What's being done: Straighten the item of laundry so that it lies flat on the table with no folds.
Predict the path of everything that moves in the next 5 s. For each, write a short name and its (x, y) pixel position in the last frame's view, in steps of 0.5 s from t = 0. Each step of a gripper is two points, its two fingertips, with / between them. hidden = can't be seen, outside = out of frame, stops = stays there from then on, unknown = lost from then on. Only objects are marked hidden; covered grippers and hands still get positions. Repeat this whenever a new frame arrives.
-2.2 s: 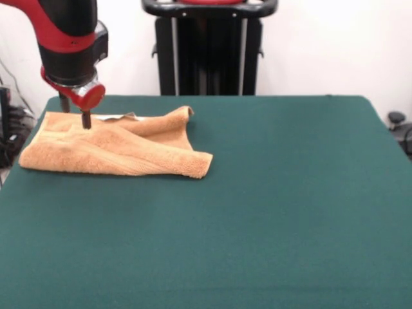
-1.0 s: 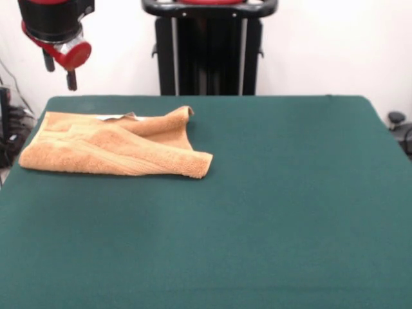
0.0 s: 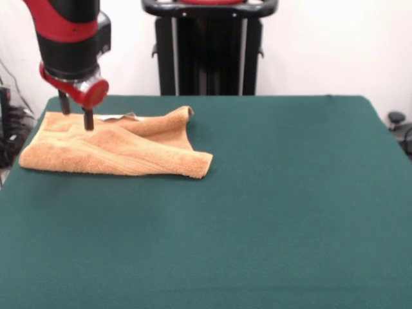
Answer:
orange towel: (116, 145) (116, 145) (116, 145) (116, 145) (115, 145) (112, 146) (102, 159) (97, 168) stops
robot gripper: (66, 113)/(89, 129) (81, 142)/(104, 155) (89, 152)/(112, 163) (87, 154)/(111, 164) (85, 156)/(110, 165) (81, 161)/(108, 167) (74, 182)/(103, 185) (80, 209)/(111, 207) (89, 221)/(122, 216) (66, 209)/(97, 211) (29, 178)/(56, 188)

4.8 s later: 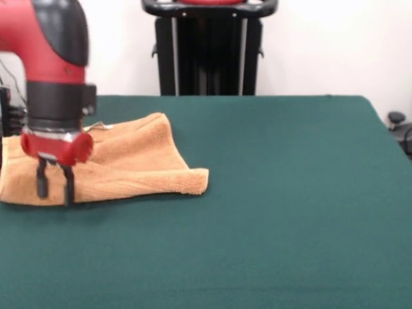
orange towel: (97, 165) (97, 166) (97, 166) (97, 166) (97, 166) (97, 166) (97, 166) (97, 166) (97, 167) (100, 173) (102, 175)
robot gripper: (42, 196)/(70, 205) (9, 151)/(35, 164) (4, 154)/(30, 167) (19, 140)/(48, 151) (34, 123)/(62, 133) (49, 114)/(77, 123) (59, 127)/(87, 134) (74, 146)/(102, 152) (84, 158)/(112, 164) (86, 162)/(118, 168) (56, 149)/(90, 153)

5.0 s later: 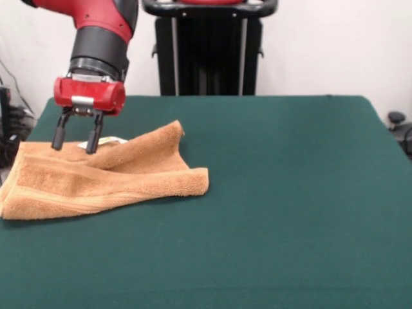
orange towel: (102, 175) (102, 175) (102, 175) (102, 175) (102, 175) (103, 174) (109, 166) (116, 159) (121, 156) stops
robot gripper: (56, 149)/(90, 153) (50, 144)/(82, 149) (57, 144)/(88, 150) (64, 149)/(95, 153) (64, 157)/(94, 160) (59, 159)/(88, 163) (75, 143)/(95, 150) (103, 117)/(121, 126) (121, 112)/(139, 118) (107, 96)/(128, 108) (97, 88)/(107, 94)

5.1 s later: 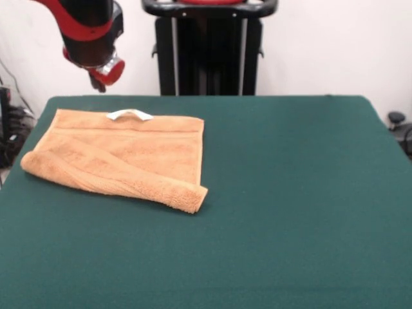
robot gripper: (97, 88)/(103, 91) (86, 81)/(92, 85) (79, 90)/(88, 95) (60, 114)/(79, 123) (58, 112)/(83, 125) (69, 107)/(92, 121) (86, 101)/(106, 115) (101, 100)/(121, 113) (117, 100)/(135, 112) (125, 100)/(144, 113) (125, 100)/(144, 113)

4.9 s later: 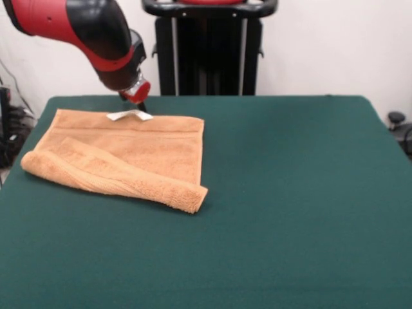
robot gripper: (125, 100)/(144, 113) (120, 98)/(140, 111) (109, 94)/(130, 108) (103, 92)/(124, 106) (103, 94)/(124, 108) (102, 106)/(123, 119) (103, 119)/(124, 131) (111, 120)/(131, 131) (120, 113)/(140, 124) stops

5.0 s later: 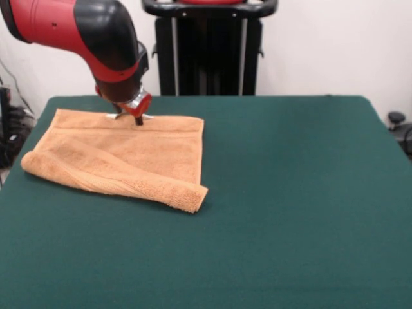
orange towel: (122, 156) (122, 156) (122, 155) (123, 154) (127, 149) (132, 142) (132, 139) (132, 136) (132, 129) (131, 112) (130, 104)
robot gripper: (120, 114)/(140, 124) (121, 114)/(140, 124) (121, 114)/(140, 123) (125, 111)/(143, 121) (137, 106)/(154, 112) (147, 100)/(159, 105) (152, 98)/(157, 101) (152, 94)/(157, 97) (147, 81)/(152, 83) (138, 53)/(143, 56) (129, 44)/(135, 46)

